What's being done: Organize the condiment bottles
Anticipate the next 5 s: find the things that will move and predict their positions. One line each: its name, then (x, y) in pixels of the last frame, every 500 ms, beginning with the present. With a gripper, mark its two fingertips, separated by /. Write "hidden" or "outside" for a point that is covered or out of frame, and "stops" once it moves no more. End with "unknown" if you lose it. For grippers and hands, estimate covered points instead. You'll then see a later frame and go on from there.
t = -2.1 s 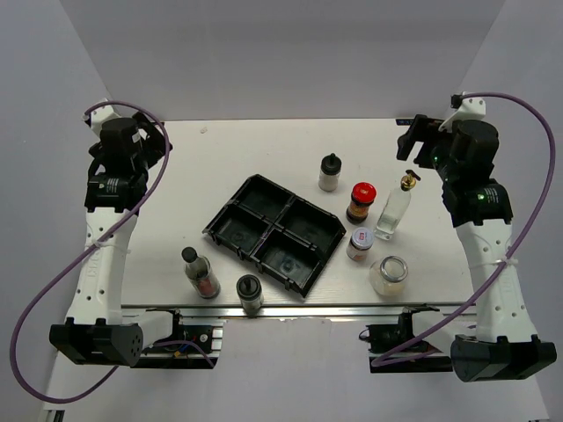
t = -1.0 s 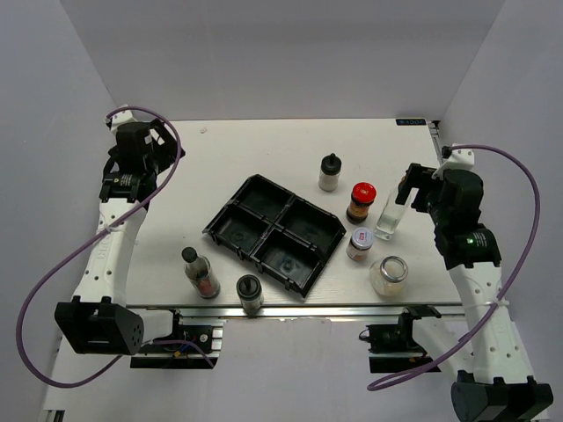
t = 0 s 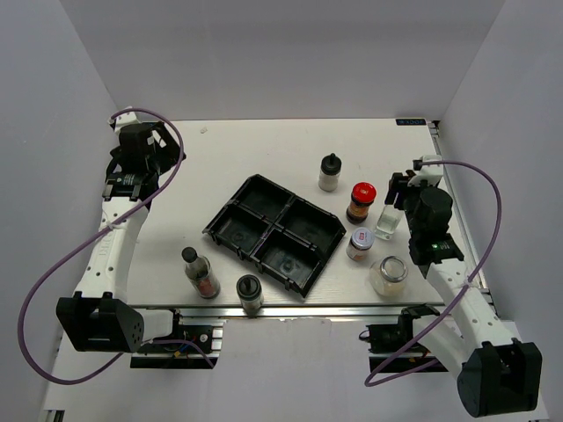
clear glass bottle with gold spout: (395, 207) (402, 203) (411, 150) (320, 153) (275, 174) (274, 182) stops
robot's left gripper: (149, 165)/(176, 149) (147, 165)/(175, 149) (148, 165)/(175, 149) (148, 168)/(175, 151) (148, 169)/(175, 152) (150, 171)/(177, 154) (152, 177)/(177, 159) (152, 179)/(178, 160) (158, 207)/(186, 192) (167, 234)/(196, 224) (179, 245)/(206, 237)
robot's right gripper: (392, 180)/(414, 180) (403, 178)/(417, 178) (418, 96)/(435, 94) (294, 123)/(303, 115) (255, 151)/(263, 143) (257, 170)/(264, 162) (257, 171)/(272, 155) (269, 151)/(294, 137) (294, 142)/(322, 132) (297, 153)/(325, 144) (303, 156)/(330, 148)

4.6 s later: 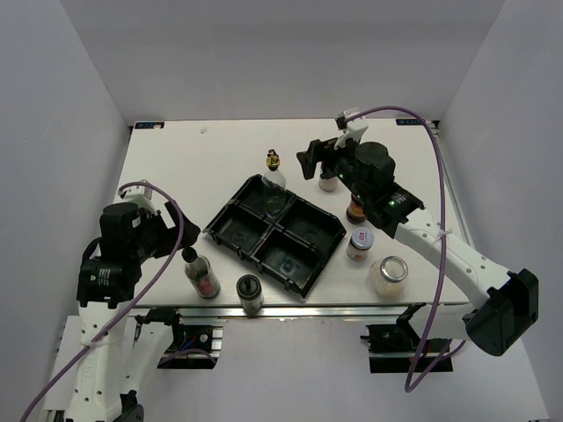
black-capped sauce bottle with red label: (201, 274) (201, 274) (201, 274) (199, 273) (198, 271) (198, 271) (200, 273) (201, 274) (200, 267) (197, 231) (215, 184)
robot's left gripper: (170, 237)/(199, 228) (179, 247)/(206, 239) (182, 253)/(208, 245) (186, 251)/(205, 244) (187, 242)/(198, 238) (189, 243)/(205, 238) (189, 251)/(212, 243) (180, 253)/(201, 246) (186, 247)/(196, 244) (169, 205)/(181, 201) (198, 156)/(210, 154)
robot's right gripper: (298, 153)/(326, 144) (305, 156)/(333, 148) (311, 155)/(339, 149) (315, 154)/(343, 149) (320, 155)/(347, 151) (325, 153)/(351, 149) (324, 155)/(350, 153) (324, 157)/(350, 155) (328, 156)/(353, 154) (332, 156)/(356, 155) (342, 153)/(366, 153)

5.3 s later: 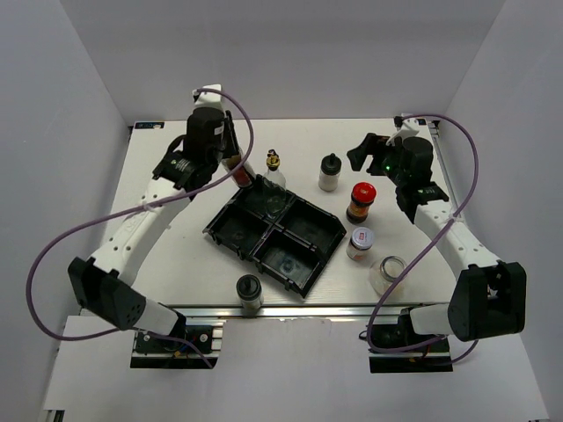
black-capped sauce bottle with red label: (235, 163) (237, 164) (246, 177) (250, 183) stops
red-lidded sauce jar: (361, 202) (361, 202) (361, 202) (361, 202) (361, 202) (361, 202) (362, 201) (357, 201) (321, 196) (304, 205) (303, 213)
robot's left gripper: (221, 137)/(233, 136) (227, 138)/(238, 138) (239, 151)/(250, 151) (244, 162)/(258, 162) (239, 159)/(265, 159) (221, 152)/(252, 148) (175, 163)/(206, 148) (156, 200)/(179, 180) (160, 199)/(183, 179) (164, 203)/(187, 184) (167, 206)/(190, 187)
robot's right gripper: (349, 152)/(373, 154) (355, 155)/(379, 157) (361, 156)/(385, 159) (361, 160)/(385, 162) (359, 170)/(384, 170) (354, 187)/(380, 187) (354, 198)/(376, 197) (351, 197)/(372, 195) (314, 193)/(333, 183) (297, 207)/(314, 196) (294, 214)/(314, 201)

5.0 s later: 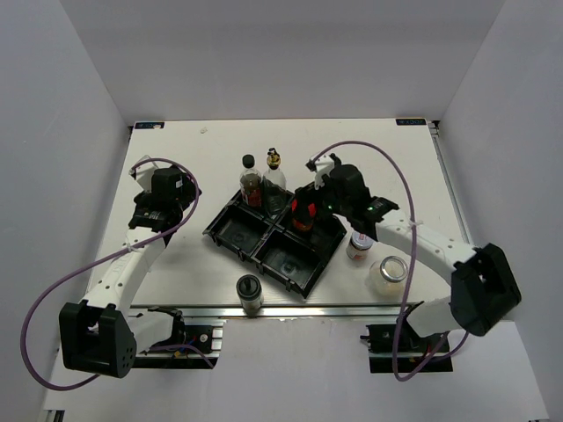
small white-lidded jar: (360, 244) (360, 244) (360, 244) (357, 242) (337, 224) (325, 227) (322, 230) stops
robot's left gripper: (167, 206)/(190, 187) (169, 206)/(192, 187) (169, 207)/(192, 188) (171, 210)/(194, 191) (171, 210)/(194, 191) (191, 222)/(213, 205) (208, 251)/(231, 240) (230, 275)/(254, 267) (230, 282)/(257, 275) (232, 289)/(262, 286) (237, 295)/(265, 294)
robot's right gripper: (295, 210)/(316, 197) (341, 217)/(370, 214) (350, 245)/(372, 244) (352, 244)/(372, 242) (329, 227)/(348, 221) (317, 228)/(335, 221) (311, 229)/(334, 219) (318, 223)/(343, 214) (324, 223)/(350, 215) (327, 223)/(353, 215) (329, 224)/(355, 216)

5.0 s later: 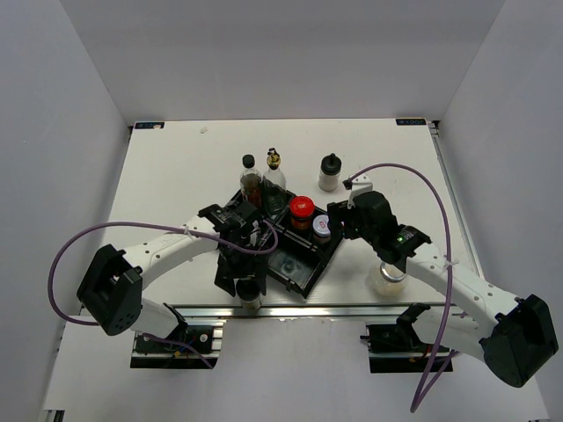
black-capped shaker with beige spice: (250, 294) (252, 286) (248, 259) (239, 231) (243, 231) stops
robot's left gripper: (237, 295)/(265, 294) (240, 290)/(265, 289) (238, 260)/(263, 260) (221, 225)/(245, 222) (232, 229)/(254, 226) (232, 234)/(258, 232) (228, 232)/(257, 229) (210, 224)/(241, 220) (169, 212)/(197, 193) (169, 208)/(194, 188) (169, 209)/(194, 189)
robot's right gripper: (329, 224)/(355, 216) (330, 222)/(357, 214) (331, 223)/(358, 215) (331, 221)/(358, 213) (335, 221)/(363, 214) (339, 219)/(367, 213) (340, 219)/(368, 213) (340, 211)/(368, 206) (330, 167)/(357, 166) (320, 159)/(345, 158) (324, 163)/(343, 163)

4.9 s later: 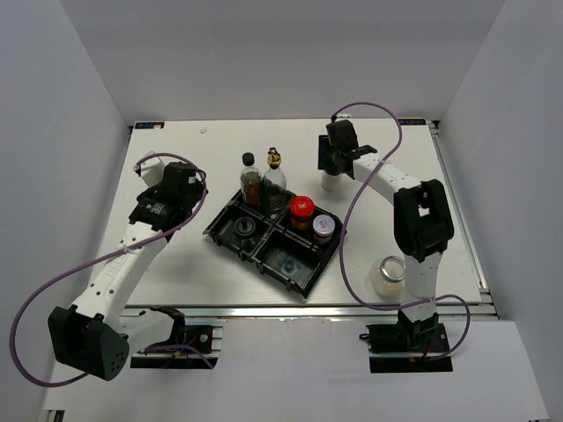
black-capped shaker with white powder: (332, 173) (339, 171) (321, 170) (249, 206) (230, 210) (228, 217) (230, 221) stops
robot's left gripper: (169, 208)/(194, 188) (169, 210)/(193, 190) (167, 215)/(189, 195) (157, 226)/(175, 203) (149, 232)/(166, 206) (151, 236)/(168, 210) (152, 237)/(169, 211) (153, 237)/(171, 211) (162, 236)/(181, 213) (165, 231)/(185, 209) (167, 232)/(187, 209)
robot's right gripper: (324, 163)/(343, 163) (331, 160)/(352, 159) (315, 160)/(333, 147) (233, 201)/(245, 182) (208, 207)/(221, 191) (213, 213)/(226, 196) (218, 222)/(231, 207) (209, 203)/(227, 180) (322, 194)/(353, 189) (385, 257)/(416, 266) (377, 267)/(407, 277)

